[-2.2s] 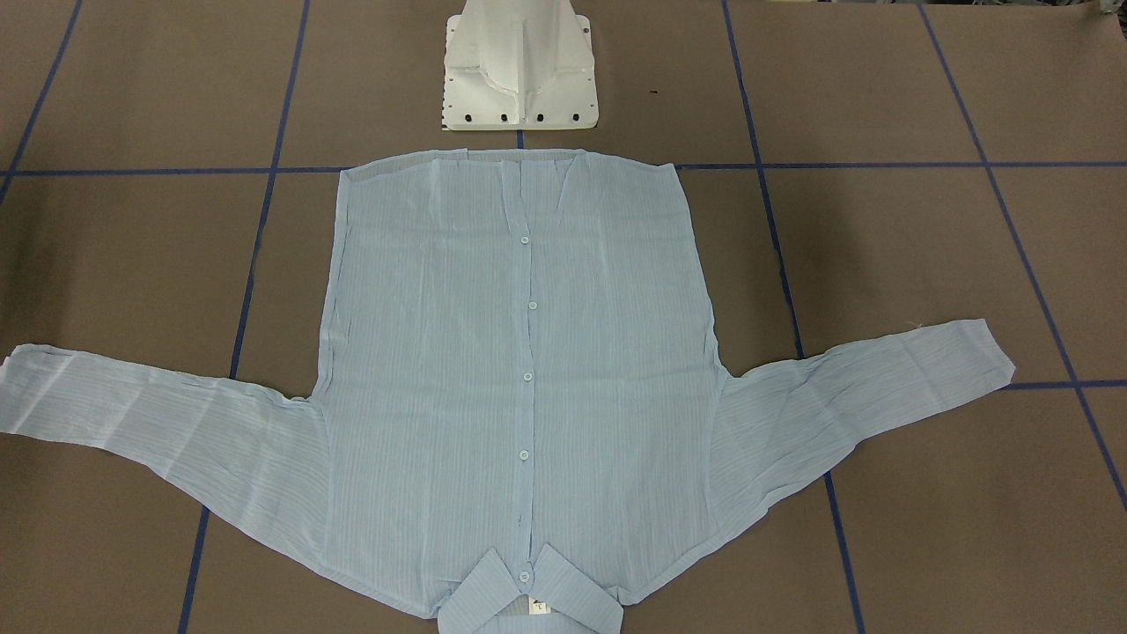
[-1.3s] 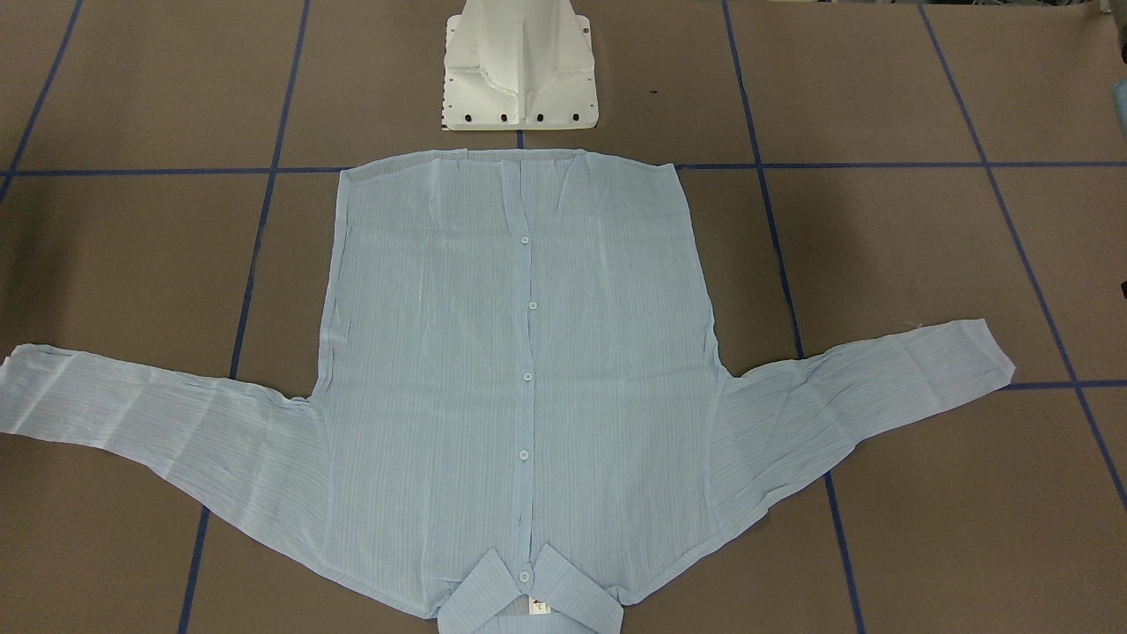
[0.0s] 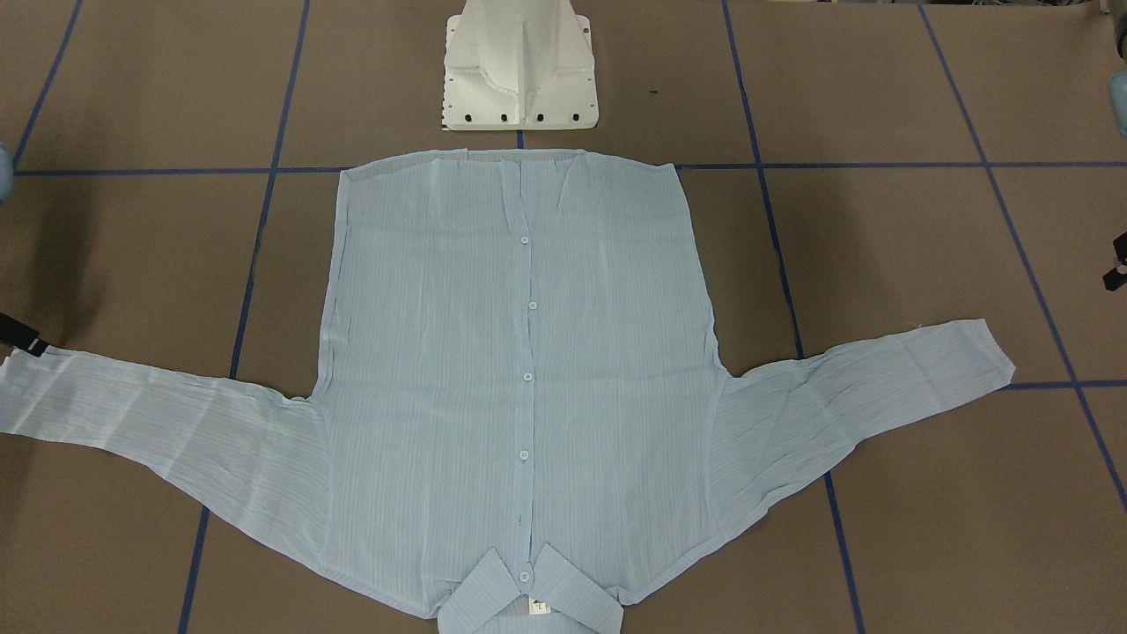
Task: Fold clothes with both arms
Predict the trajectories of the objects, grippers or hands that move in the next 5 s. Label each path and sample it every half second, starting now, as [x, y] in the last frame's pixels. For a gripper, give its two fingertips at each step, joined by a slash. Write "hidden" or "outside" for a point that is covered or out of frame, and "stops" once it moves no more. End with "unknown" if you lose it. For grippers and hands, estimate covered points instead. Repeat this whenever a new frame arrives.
light blue button-up shirt: [512, 389] [512, 389] [512, 389] [511, 388] [511, 388] [524, 387] [544, 386] [559, 385] stops
robot's left gripper: outside/[1109, 287] outside/[1108, 287] outside/[1108, 286] outside/[1106, 279] outside/[1105, 275] outside/[1103, 267] outside/[1098, 267] outside/[1091, 269] outside/[1080, 270] outside/[1056, 280] [1058, 326]/[999, 310]
robot's right gripper: [42, 352]/outside [37, 355]/outside [39, 371]/outside [32, 368]/[14, 361] [29, 367]/[27, 366] [77, 383]/[75, 382] [302, 411]/[300, 411] [545, 433]/[543, 432] [613, 419]/[609, 417] [666, 389]/[611, 374] [609, 346]/[551, 326]

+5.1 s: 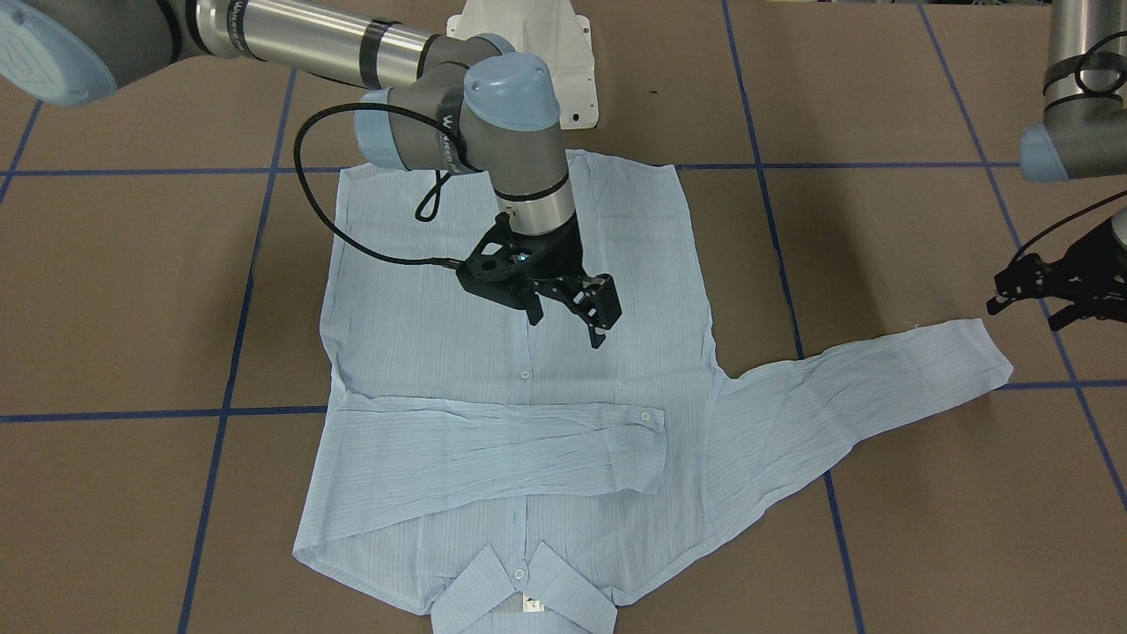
light blue button-up shirt: [563, 382] [563, 382] [563, 382] [563, 382] [563, 382] [548, 381] [531, 381] [524, 380] stops
robot's left gripper: [1049, 327]/[991, 311] [1008, 327]/[958, 318] [995, 326]/[951, 318] [974, 324]/[966, 323] [952, 320]/[952, 319] [813, 291]/[812, 291] [571, 309]/[569, 309] [478, 337]/[477, 337] [455, 339]/[437, 340] [455, 303]/[381, 299] [531, 253]/[467, 242]
robot's right gripper: [598, 344]/[541, 323] [555, 338]/[500, 318] [550, 339]/[495, 318] [549, 342]/[494, 322] [547, 344]/[492, 323] [477, 353]/[420, 335] [380, 363]/[322, 345] [362, 365]/[305, 346] [351, 366]/[294, 346] [375, 308]/[322, 292] [423, 233]/[376, 220]

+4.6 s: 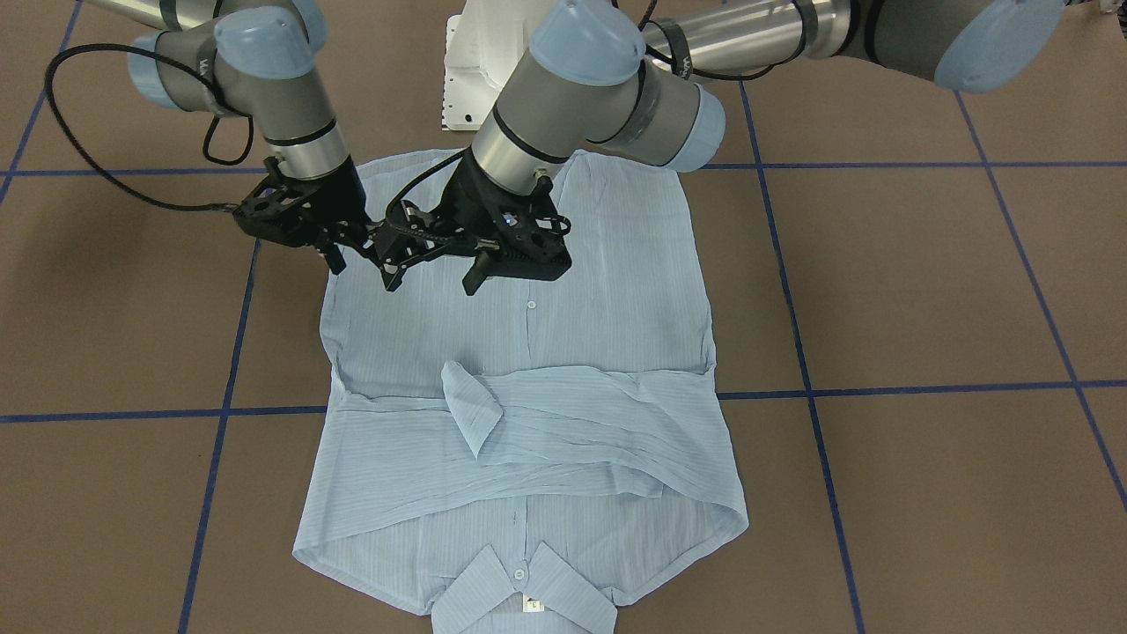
robot's left gripper: [465, 290]/[392, 284] [544, 250]/[481, 238] [560, 250]/[500, 240] [564, 251]/[505, 243] [565, 252]/[505, 243] [565, 252]/[505, 243] [606, 253]/[552, 251] [657, 197]/[609, 202] [675, 174]/[635, 184] [681, 168]/[648, 177] [665, 166]/[653, 170]
robot's right gripper: [396, 286]/[345, 271] [409, 217]/[363, 204] [376, 182]/[334, 165] [372, 184]/[333, 167] [368, 188]/[332, 172] [351, 186]/[346, 184] [346, 169]/[346, 169] stops

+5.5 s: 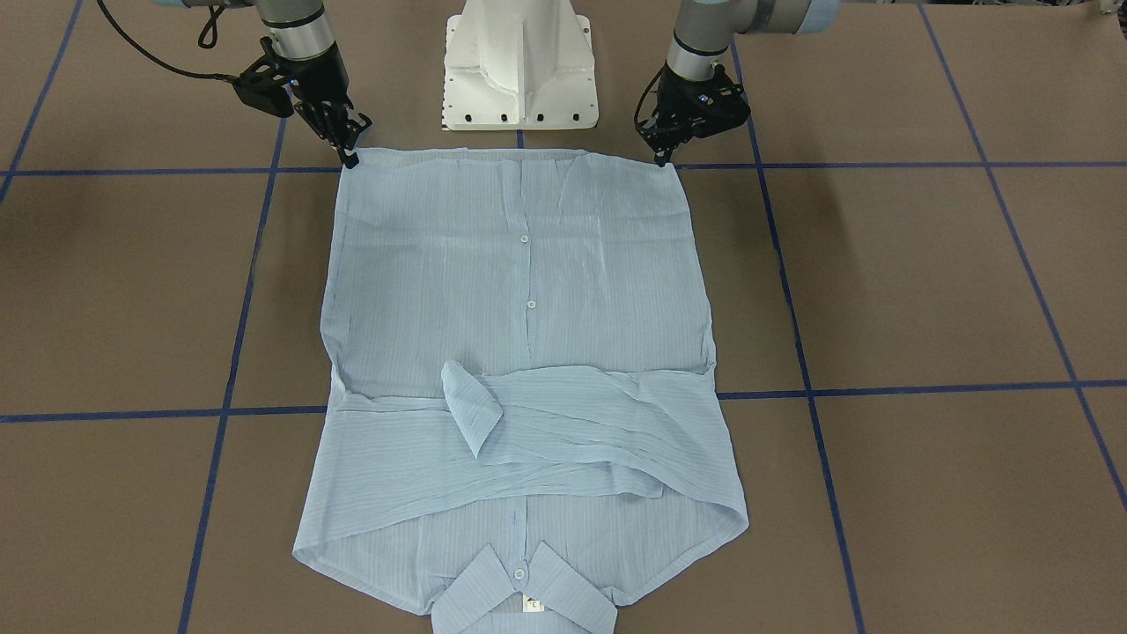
light blue button-up shirt: [521, 380] [519, 359] [517, 337] [517, 335] [519, 362] [522, 390] [524, 407] [527, 414] stops
robot's left gripper: [659, 166]/[659, 166] [656, 151]/[656, 151] [649, 92]/[649, 92] [642, 59]/[642, 59] [662, 132]/[661, 132] [712, 223]/[712, 223] [724, 330]/[724, 330] [750, 429]/[749, 429] [758, 469]/[758, 469] [765, 474]/[758, 476] [780, 468]/[745, 477]
robot's right gripper: [352, 168]/[352, 168] [348, 165]/[348, 165] [336, 123]/[335, 123] [317, 85]/[317, 85] [334, 148]/[334, 148] [299, 254]/[298, 253] [306, 390]/[306, 389] [317, 467]/[317, 466] [313, 493]/[312, 492] [320, 506]/[312, 499] [337, 463]/[294, 428]

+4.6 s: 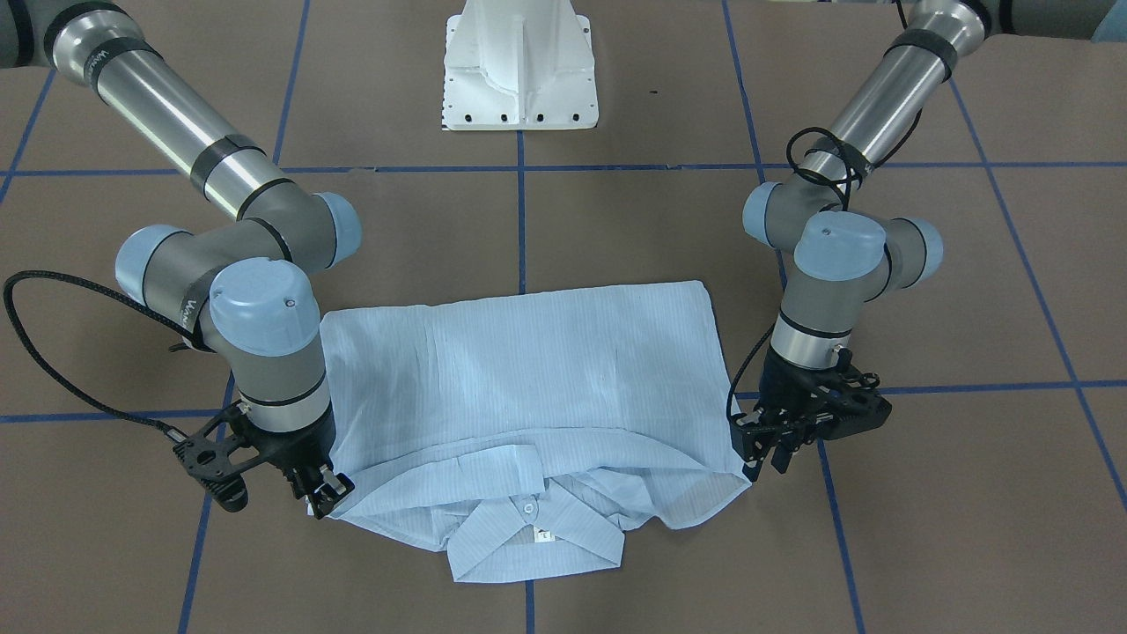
light blue button-up shirt: [530, 421] [528, 421] [528, 421] [528, 421] [523, 406] [517, 388] [505, 360] [473, 298] [456, 266] stops
robot's left gripper: [772, 472]/[753, 477] [779, 467]/[744, 476] [779, 466]/[744, 475] [780, 467]/[745, 475] [781, 467]/[746, 475] [781, 467]/[746, 475] [779, 466]/[745, 474] [769, 449]/[734, 455] [721, 341]/[689, 342] [670, 264]/[634, 267] [645, 253]/[613, 258]
robot's right gripper: [324, 511]/[306, 494] [340, 429]/[295, 396] [332, 361]/[290, 331] [347, 346]/[307, 319] [342, 338]/[328, 328] [338, 315]/[337, 315] [359, 177]/[359, 177] [383, 65]/[367, 60] [399, 67]/[350, 48] [385, 164]/[342, 138] [377, 189]/[335, 161]

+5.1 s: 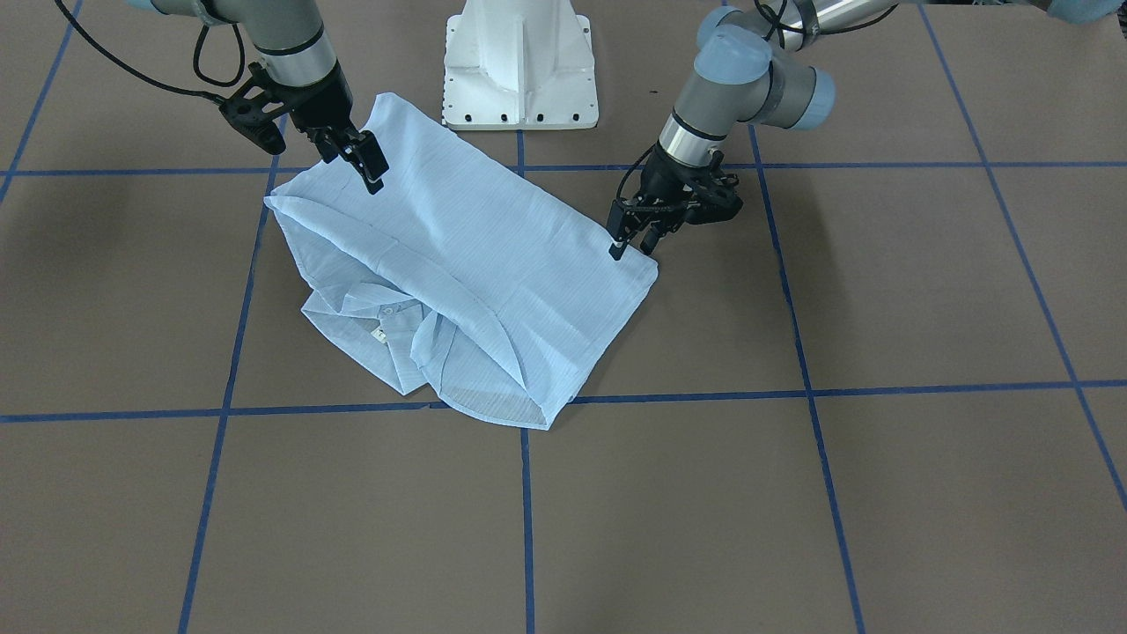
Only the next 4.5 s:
light blue button-up shirt: [456, 266] [484, 301] [512, 336] [534, 362] [548, 379] stops
robot's left gripper: [644, 253]/[612, 258] [630, 266]/[628, 267] [662, 393]/[662, 393] [677, 513]/[675, 513] [696, 481]/[658, 490] [726, 430]/[689, 432] stops
robot's right gripper: [376, 190]/[334, 162] [374, 200]/[332, 171] [374, 202]/[332, 173] [395, 211]/[354, 183] [453, 239]/[410, 214] [484, 218]/[429, 206] [506, 191]/[450, 189] [493, 205]/[438, 206] [452, 224]/[395, 224] [404, 215]/[345, 214]

